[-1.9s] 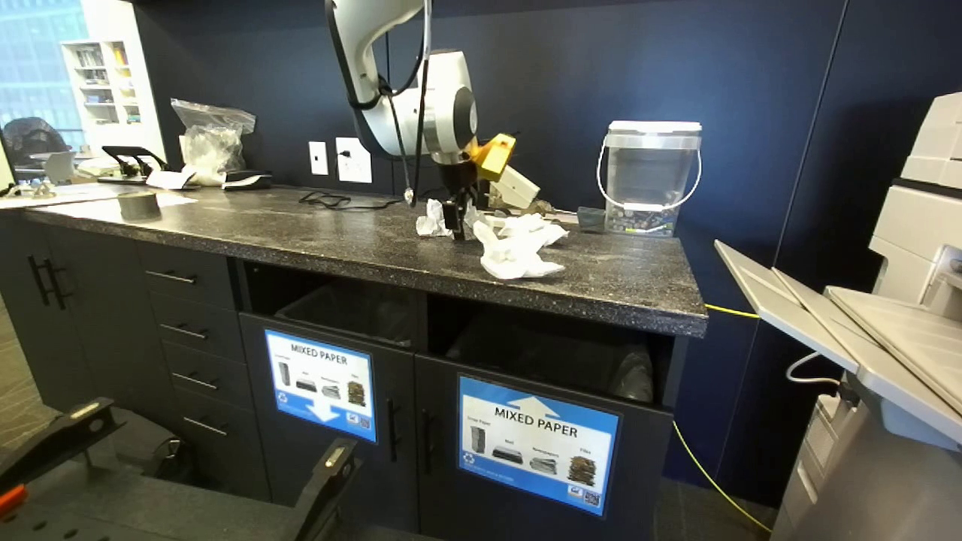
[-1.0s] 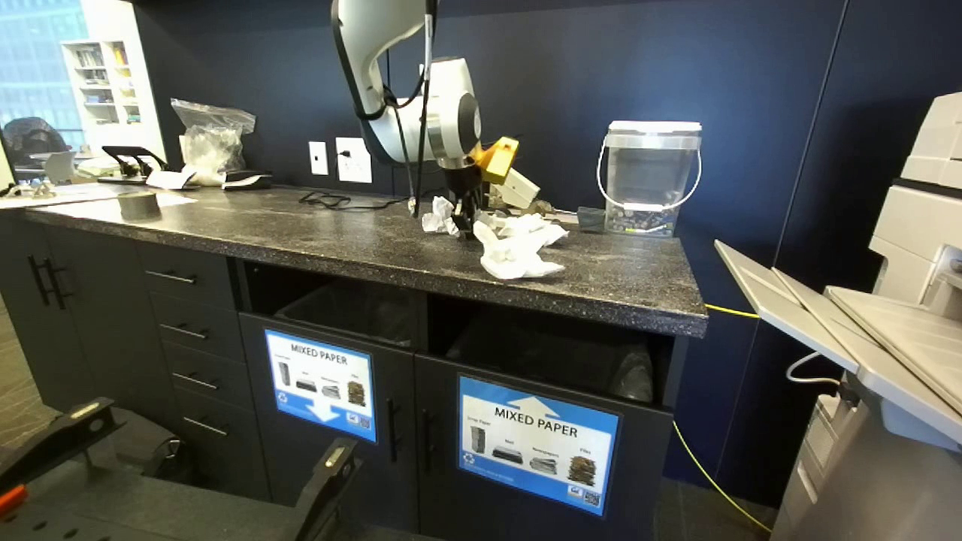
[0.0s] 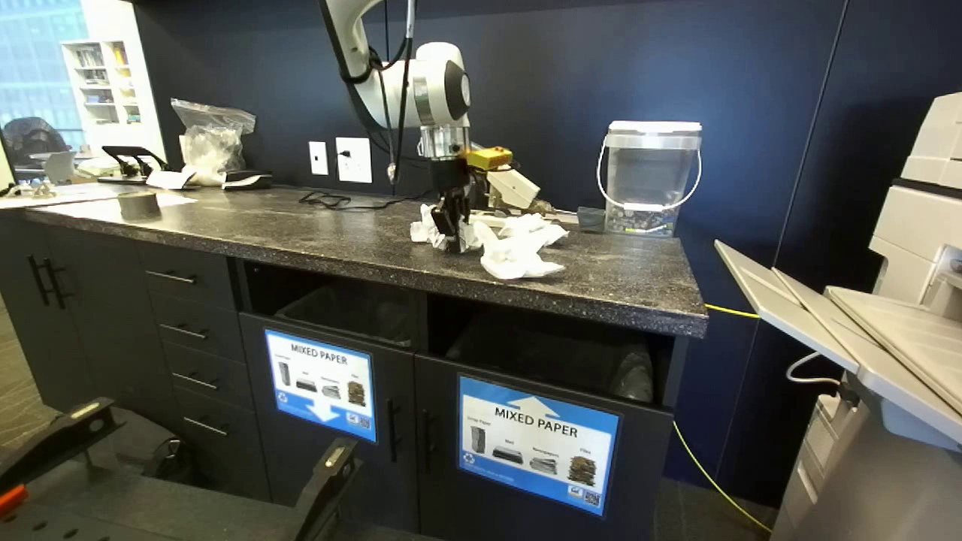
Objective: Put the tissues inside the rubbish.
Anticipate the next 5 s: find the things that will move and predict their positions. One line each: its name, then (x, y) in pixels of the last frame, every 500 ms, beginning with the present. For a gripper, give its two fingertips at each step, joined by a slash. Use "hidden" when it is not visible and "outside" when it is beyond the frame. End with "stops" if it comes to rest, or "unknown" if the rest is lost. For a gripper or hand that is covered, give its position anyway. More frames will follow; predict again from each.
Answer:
small crumpled white tissue: (448, 228) (437, 229) (426, 229) (418, 232) (432, 260) (425, 319) (432, 373) (478, 371) (504, 358) (512, 343) (510, 338)
gripper: (460, 250)/(457, 252) (457, 255)/(452, 256) (423, 249)/(416, 250) (416, 249)/(409, 249) (425, 287)/(416, 287) (410, 351)/(402, 351) (420, 401)/(412, 401) (470, 395)/(463, 395) (497, 380)/(491, 380) (507, 348)/(502, 347) (494, 347)/(488, 345)

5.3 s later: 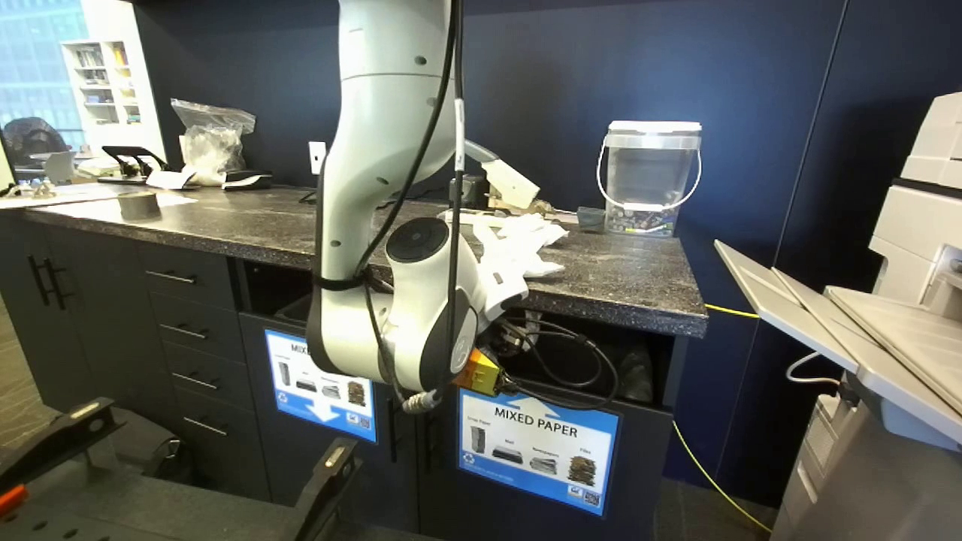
gripper: (497, 353)/(491, 352) (512, 352)/(506, 350) (518, 351)/(511, 350) (522, 352)/(508, 349) (533, 355)/(495, 347) (533, 367)/(487, 363) (538, 352)/(486, 357) (550, 267)/(493, 286) (544, 204)/(487, 224) (525, 207)/(470, 218) (516, 219)/(464, 222)

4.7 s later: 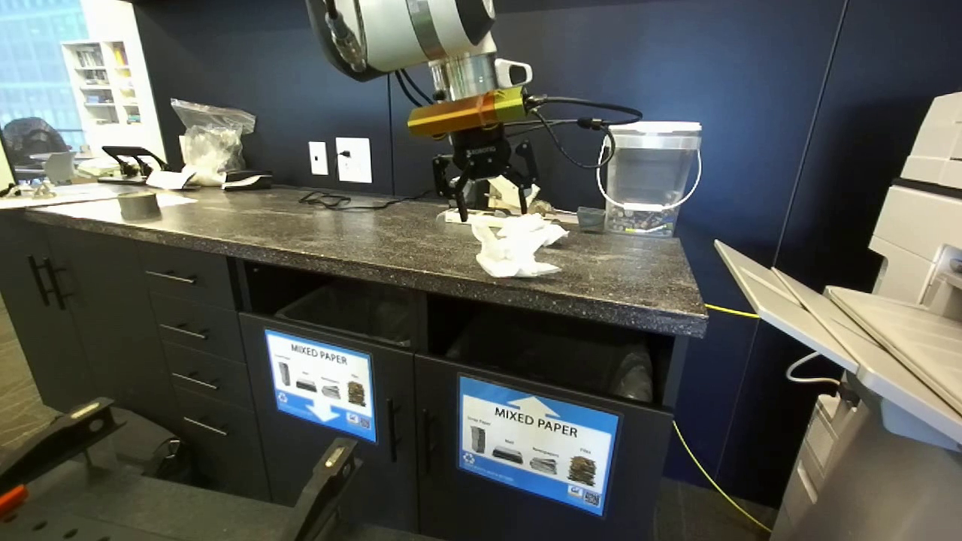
large crumpled white tissue: (511, 252) (511, 252) (511, 252) (511, 252) (513, 253) (513, 255) (517, 255) (515, 263) (504, 276) (493, 292) (467, 346)
gripper: (523, 211)/(469, 220) (512, 223)/(461, 225) (523, 239)/(473, 241) (529, 247)/(479, 250) (533, 263)/(484, 266) (533, 271)/(486, 273) (532, 274)/(510, 276) (516, 285)/(511, 286) (508, 293)/(502, 294) (493, 317)/(485, 318) (461, 367)/(453, 368)

